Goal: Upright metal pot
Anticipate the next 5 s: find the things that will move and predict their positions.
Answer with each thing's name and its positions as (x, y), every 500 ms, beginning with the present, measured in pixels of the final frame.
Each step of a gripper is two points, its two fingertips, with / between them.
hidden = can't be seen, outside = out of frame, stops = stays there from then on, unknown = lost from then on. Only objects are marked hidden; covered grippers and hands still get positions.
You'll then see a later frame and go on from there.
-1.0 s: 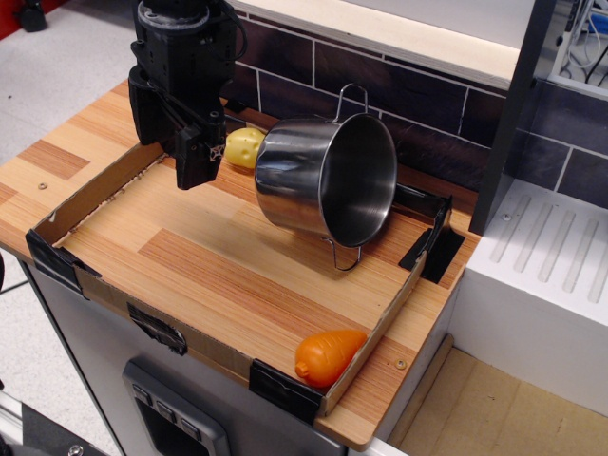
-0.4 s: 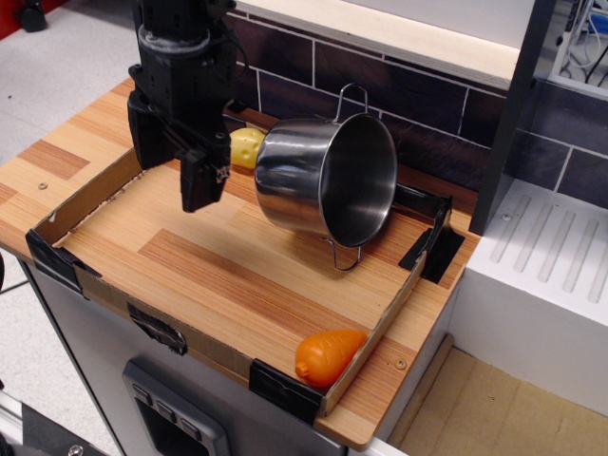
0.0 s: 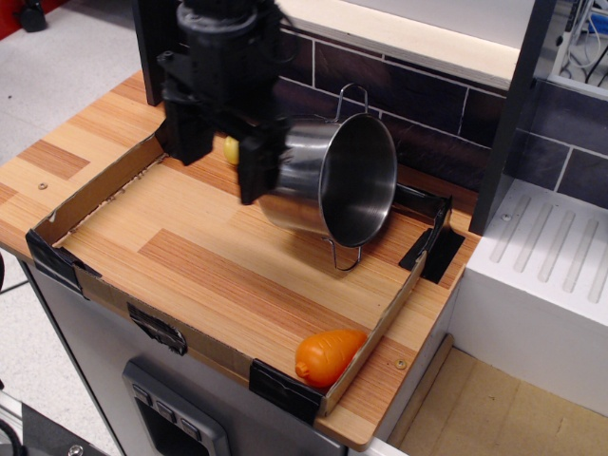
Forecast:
metal pot: (326, 179) (326, 179) (326, 179) (326, 179) (326, 179) (330, 178) (354, 187) (373, 210) (343, 204) (334, 207) (328, 211)
black robot gripper: (188, 163)/(251, 201) (253, 132)/(331, 167) (300, 109)/(383, 150) (305, 116)/(381, 160) (295, 122)/(365, 165) (290, 126)/(347, 162) (305, 144)/(329, 157) (308, 177)/(329, 183) (271, 185)/(290, 189) (255, 194)/(287, 202) (240, 172)/(304, 191)

